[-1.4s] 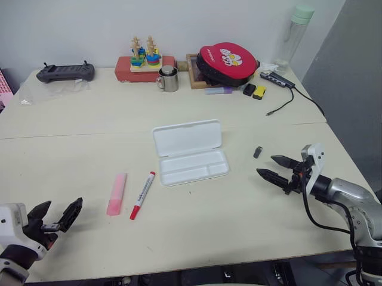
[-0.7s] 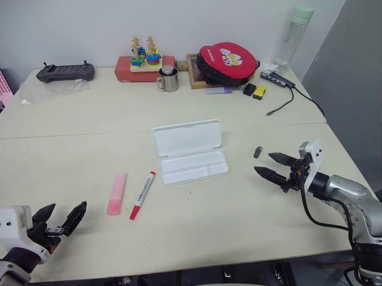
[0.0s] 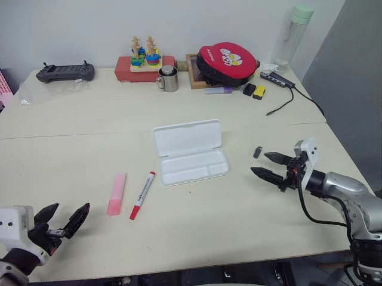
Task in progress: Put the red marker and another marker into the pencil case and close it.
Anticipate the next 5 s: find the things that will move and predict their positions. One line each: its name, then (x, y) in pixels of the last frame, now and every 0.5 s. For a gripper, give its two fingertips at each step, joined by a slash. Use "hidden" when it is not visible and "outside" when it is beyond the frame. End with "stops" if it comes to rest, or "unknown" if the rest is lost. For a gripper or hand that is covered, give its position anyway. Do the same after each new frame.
white pencil case: (190, 153) (190, 153) (190, 153) (190, 153) (190, 153) (190, 153) (192, 153) (192, 156) (191, 164) (194, 167) (195, 168)
left gripper: (59, 203)/(89, 203) (66, 199)/(96, 203) (73, 195)/(102, 203) (77, 191)/(106, 201) (78, 192)/(107, 202) (80, 192)/(108, 202) (81, 191)/(110, 201) (83, 190)/(111, 200) (85, 189)/(113, 198) (88, 185)/(115, 196) (91, 180)/(118, 193)
right gripper: (264, 154)/(251, 168) (251, 152)/(239, 169) (237, 150)/(227, 170) (222, 153)/(219, 180) (216, 162)/(219, 189) (214, 168)/(218, 188) (215, 173)/(216, 180) (217, 179)/(217, 184) (219, 187)/(220, 191) (221, 182)/(222, 193) (221, 169)/(224, 190)

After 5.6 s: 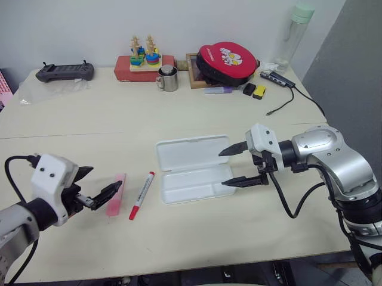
red and white marker: (143, 195) (143, 195) (143, 195) (143, 195) (136, 195) (138, 194) (140, 185) (178, 177) (184, 169) (192, 171) (193, 173)
left gripper: (94, 167)/(122, 181) (119, 174)/(144, 186) (127, 179)/(149, 189) (137, 181)/(153, 188) (142, 181)/(149, 184) (144, 181)/(151, 184) (149, 171)/(156, 175) (187, 171)/(192, 176) (195, 164)/(198, 170) (204, 166)/(205, 172) (185, 155)/(195, 173)
right gripper: (218, 155)/(221, 184) (211, 144)/(211, 173) (210, 142)/(209, 170) (210, 141)/(209, 169) (210, 141)/(209, 169) (211, 141)/(210, 169) (216, 142)/(215, 170) (220, 144)/(220, 172) stops

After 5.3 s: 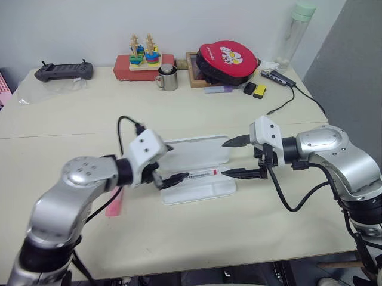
pink highlighter: (117, 194) (117, 194) (117, 194) (117, 194) (123, 186) (131, 175) (159, 178) (182, 185) (186, 188) (190, 191) (191, 191)
left gripper: (174, 148)/(189, 174) (151, 162)/(168, 179) (130, 175)/(148, 183) (109, 188)/(128, 187) (124, 179)/(134, 183) (134, 168)/(143, 178) (164, 171)/(171, 182) (188, 178)/(192, 188) (191, 181)/(195, 192) (196, 173)/(200, 197) (180, 159)/(186, 189)
right gripper: (221, 145)/(221, 173) (222, 147)/(222, 174) (222, 148)/(223, 175) (223, 150)/(224, 177) (224, 150)/(225, 177) (225, 150)/(227, 177) (226, 151)/(227, 179) (227, 153)/(228, 181) (227, 153)/(229, 181) (227, 152)/(228, 180) (234, 144)/(232, 170)

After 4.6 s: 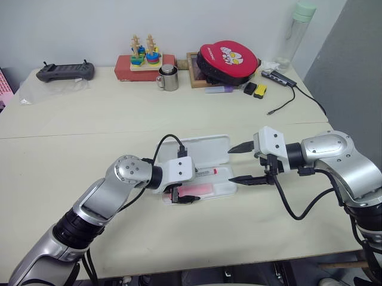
small dark gray USB drive: hidden (258, 153) (258, 153) (258, 153) (258, 153) (255, 159) (239, 173) (227, 182) (226, 184) stops
left gripper: (198, 171)/(201, 198) (175, 157)/(183, 187) (161, 150)/(172, 181) (154, 140)/(170, 170) (152, 135)/(169, 164) (150, 137)/(168, 166) (150, 141)/(166, 169) (148, 141)/(165, 169) stops
right gripper: (227, 152)/(228, 180) (236, 143)/(234, 167) (244, 139)/(238, 160) (257, 143)/(246, 159) (261, 147)/(252, 157) (254, 153)/(251, 163) (236, 167)/(236, 179) (224, 175)/(225, 188) (224, 173)/(224, 193) (224, 170)/(224, 194) (225, 171)/(224, 185)

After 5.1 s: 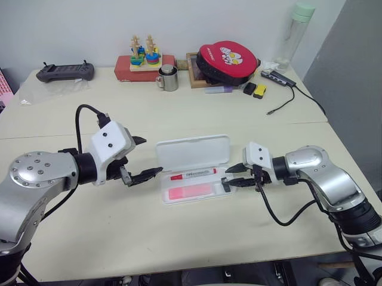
white pencil case: (196, 169) (196, 169) (196, 169) (196, 169) (196, 169) (196, 169) (194, 170) (194, 176) (195, 186) stops
small dark gray USB drive: (226, 185) (226, 185) (221, 187) (220, 187) (220, 187) (220, 187) (219, 188) (218, 190) (217, 191) (217, 191) hidden
left gripper: (146, 141)/(163, 168) (148, 145)/(163, 173) (149, 146)/(164, 173) (145, 144)/(162, 172) (140, 143)/(158, 169) (130, 136)/(150, 159) (130, 135)/(149, 159) (137, 155)/(153, 181) stops
right gripper: (225, 172)/(224, 183) (227, 173)/(226, 182) (224, 175)/(223, 184) (225, 169)/(225, 177) (231, 161)/(230, 164) (239, 146)/(238, 148) (233, 134)/(232, 137) (222, 141)/(221, 143) (217, 160)/(217, 161) (205, 176)/(204, 178) (202, 180)/(201, 182)

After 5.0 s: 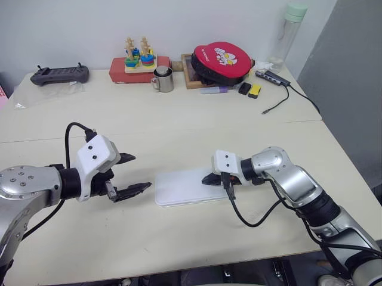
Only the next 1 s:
left gripper: (135, 157)/(151, 184) (103, 166)/(130, 175) (72, 183)/(106, 182)
right gripper: (202, 180)/(201, 182) (215, 148)/(215, 150) (244, 150)/(243, 152)

